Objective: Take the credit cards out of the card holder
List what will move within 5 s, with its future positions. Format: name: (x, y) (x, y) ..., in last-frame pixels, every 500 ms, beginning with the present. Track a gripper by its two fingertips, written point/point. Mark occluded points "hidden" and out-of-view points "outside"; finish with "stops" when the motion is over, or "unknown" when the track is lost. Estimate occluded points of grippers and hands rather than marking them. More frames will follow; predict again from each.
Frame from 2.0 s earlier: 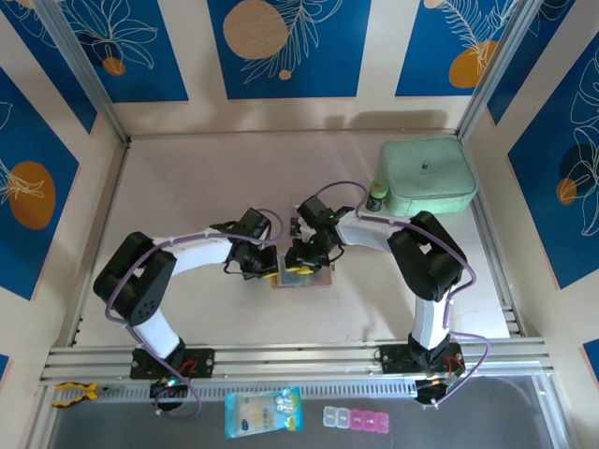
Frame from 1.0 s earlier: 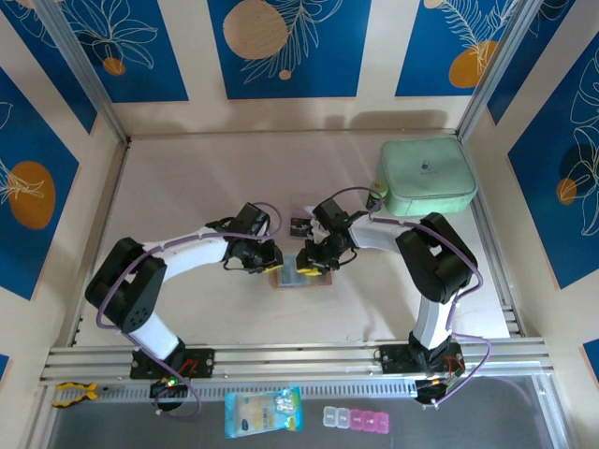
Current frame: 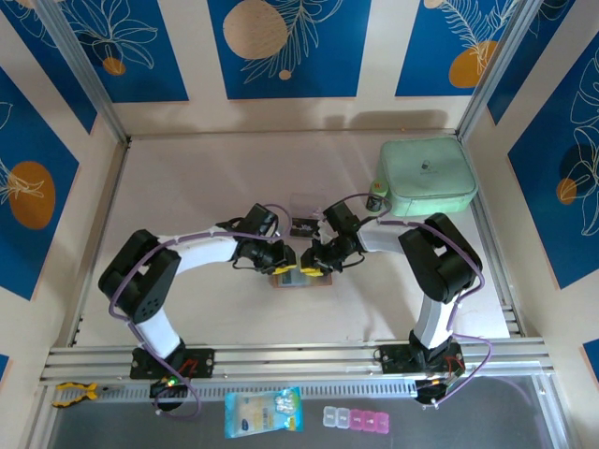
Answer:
robot's left gripper: (288, 269)/(295, 266) (291, 268)/(296, 266) (296, 262)/(302, 259) (307, 261)/(315, 258) (311, 263)/(320, 260) (304, 262)/(312, 259) (279, 266)/(284, 264) (279, 269)/(280, 269) stops
robot's right gripper: (302, 270)/(307, 272) (302, 269)/(306, 271) (305, 257)/(310, 259) (321, 246)/(326, 248) (328, 252)/(333, 254) (323, 257)/(328, 259) (307, 259)/(312, 261) (301, 263)/(306, 265) (298, 265)/(302, 267) stops

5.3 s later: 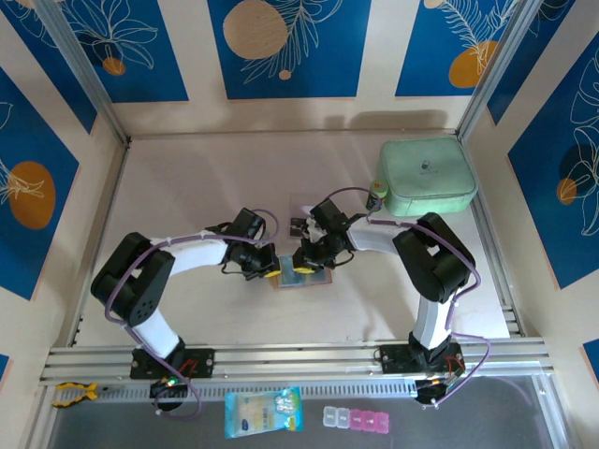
robot's right gripper: (295, 269)/(298, 270) (297, 268)/(301, 269) (300, 268)/(304, 268) (302, 261)/(306, 262) (305, 263)/(310, 264) (304, 264)/(309, 266) (303, 266)/(309, 268) (302, 269)/(307, 271) (301, 268)/(302, 269) (303, 266)/(304, 267) (311, 268)/(312, 268)

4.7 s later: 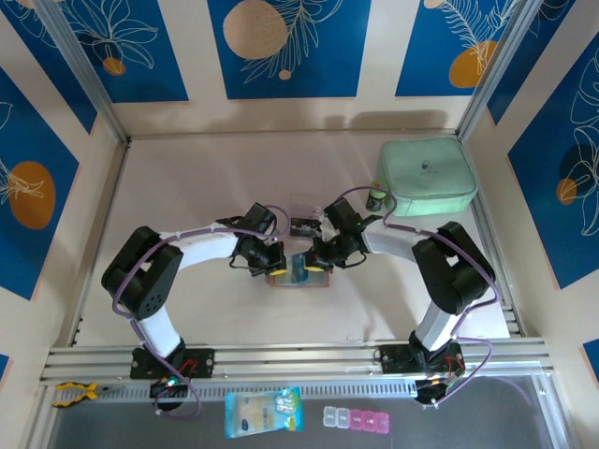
blue credit card: (300, 268) (306, 268) (308, 269) (308, 269) (310, 254) (317, 240) (315, 210) (313, 191) (308, 196) stops
robot's left gripper: (284, 271)/(284, 271) (284, 271)/(284, 271) (284, 271)/(284, 271) (284, 271)/(284, 271) (283, 272)/(284, 271) (281, 269)/(285, 268) (279, 267)/(283, 265) (275, 267)/(279, 265) stops
robot's right gripper: (307, 266)/(308, 267) (313, 269)/(314, 269) (313, 268)/(314, 268) (313, 268)/(314, 268) (314, 253)/(315, 252) (326, 239)/(326, 239) (321, 208)/(322, 208) (318, 189)/(318, 189) (316, 194)/(317, 192) (317, 184)/(318, 179) (313, 190)/(316, 188)

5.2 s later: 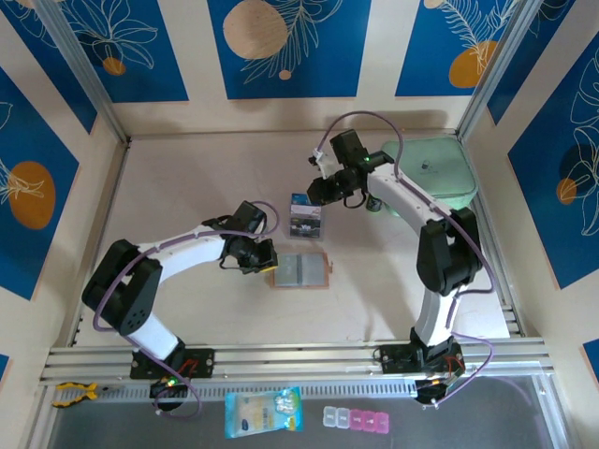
robot's left gripper: (272, 266)/(275, 265) (272, 270)/(273, 270) (271, 274)/(272, 274) (271, 274)/(272, 274) (271, 274)/(272, 274) (271, 274)/(272, 274) (271, 274)/(272, 274) (270, 273)/(271, 273) (273, 267)/(276, 265) (280, 270)/(286, 267) (284, 270)/(289, 268)
robot's right gripper: (311, 199)/(314, 198) (305, 233)/(307, 233) (300, 254)/(304, 255) (292, 263)/(299, 265) (286, 267)/(293, 268) (287, 267)/(294, 268) (290, 269)/(298, 270) (296, 269)/(304, 270) stops

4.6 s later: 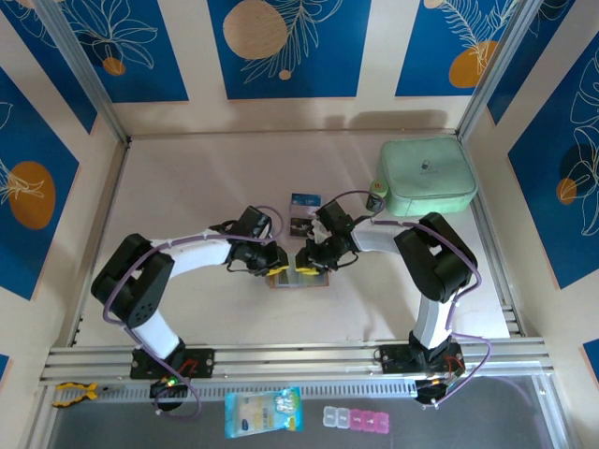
robot's left gripper: (281, 269)/(287, 267) (284, 270)/(290, 268) (287, 268)/(291, 266) (297, 260)/(301, 258) (308, 262)/(316, 258) (309, 262)/(319, 258) (295, 261)/(300, 258) (276, 266)/(278, 265) (274, 269)/(275, 268) stops
robot's right gripper: (298, 269)/(303, 271) (297, 268)/(302, 271) (298, 265)/(303, 267) (305, 249)/(310, 252) (317, 250)/(322, 252) (320, 249)/(326, 252) (312, 258)/(318, 261) (298, 262)/(303, 264) (295, 263)/(301, 265) (293, 265)/(298, 267) (293, 267)/(298, 268)

